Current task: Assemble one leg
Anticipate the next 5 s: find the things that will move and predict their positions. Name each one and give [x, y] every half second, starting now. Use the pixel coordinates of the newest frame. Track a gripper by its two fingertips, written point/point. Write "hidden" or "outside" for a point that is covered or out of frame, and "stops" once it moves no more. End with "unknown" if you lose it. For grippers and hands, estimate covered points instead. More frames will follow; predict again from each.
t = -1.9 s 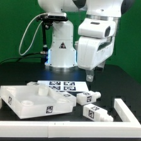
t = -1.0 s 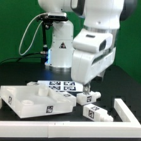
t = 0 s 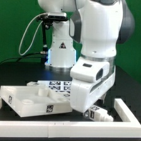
white tagged table leg: [98, 113] [99, 100] [101, 86] [102, 80] [101, 81] [105, 86] [105, 90] stops
gripper: [88, 116]/[99, 106] [90, 115]/[95, 110] [94, 81]/[99, 78] [95, 80]/[100, 78] [96, 80]/[100, 78] [101, 89]/[105, 87] [100, 89]/[105, 86] [94, 77]/[108, 73] [93, 77]/[112, 77] [92, 79]/[111, 81] [84, 90]/[101, 94]

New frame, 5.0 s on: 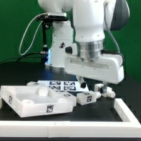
white tagged table leg: [88, 98] [90, 99] [91, 99] [91, 100] [91, 100] [91, 100] [90, 98] [85, 92] [80, 87] [78, 84] [80, 88]
gripper: [84, 90]/[101, 94] [82, 93]/[99, 97] [90, 95]/[91, 95] [92, 88]/[92, 88] [84, 91]/[94, 94] [81, 97]/[97, 101] [83, 97]/[95, 100] [79, 81]/[86, 82] [79, 80]/[86, 81] [77, 84]/[84, 85] [74, 83]/[88, 85]

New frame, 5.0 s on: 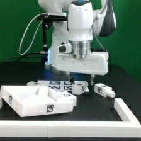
white tagged table leg: [66, 98] [66, 98] [66, 98] [66, 98] [66, 98] [69, 98] [74, 99] [76, 99] [76, 99] [76, 95] [63, 82]
white square tabletop: [36, 100] [36, 100] [36, 100] [36, 100] [36, 100] [37, 104] stops
gripper: [74, 83]/[88, 85] [69, 77]/[87, 76] [63, 83]/[82, 81] [63, 87]/[81, 85] [65, 95]/[83, 92] [72, 96]/[89, 93] [77, 95]/[94, 93] [73, 93]/[90, 90] [69, 100]/[86, 97] [73, 98]/[81, 97] [57, 80]/[65, 79]

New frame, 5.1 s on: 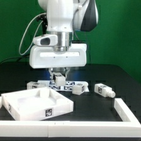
white tagged table leg: [59, 79] [59, 80] [57, 88] [57, 88] [57, 88] [57, 88] [57, 88] [57, 88] [57, 88] [57, 88] hidden
white square tabletop: [37, 104] [37, 104] [37, 104] [37, 104] [37, 104] [37, 104] [37, 104] [37, 104] [38, 104] [42, 105] [64, 107]
gripper: [54, 79]/[62, 79] [54, 81]/[61, 81] [53, 88]/[60, 88] [48, 80]/[65, 79] [37, 81]/[55, 78] [31, 84]/[49, 81] [8, 101]/[30, 96] [7, 105]/[28, 99] [8, 110]/[21, 107] [14, 109]/[16, 109] [32, 110]/[34, 110]

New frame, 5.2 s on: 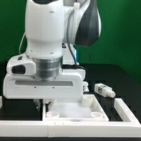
white tagged table leg: hidden hidden hidden [57, 88] [57, 88] [57, 88] [57, 88] [57, 88] [57, 88] [60, 84] [64, 77]
white square tabletop: [74, 108] [89, 110] [95, 110] stops
gripper: [41, 111]/[43, 111] [62, 113]/[64, 113] [63, 113]/[65, 113] [57, 91]/[77, 92] [59, 83]/[80, 84] [54, 77]/[73, 76] [49, 80]/[68, 79] [45, 81]/[64, 81] [47, 87]/[65, 87] [51, 87]/[61, 87] [64, 69]/[73, 69]

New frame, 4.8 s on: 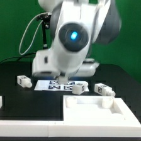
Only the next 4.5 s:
white tagged table leg: [63, 78] [66, 74] [81, 74] [97, 74] [112, 74] [116, 80] [115, 95] [117, 97] [118, 99] [120, 101]
gripper: [57, 78]/[65, 78] [60, 74]/[69, 74] [89, 68]/[99, 68] [95, 67]/[105, 67] [109, 73]/[120, 72] [109, 76]/[120, 76] [108, 93]/[119, 93] [116, 97]/[127, 96] [114, 98]/[125, 98] [113, 101]/[124, 101]

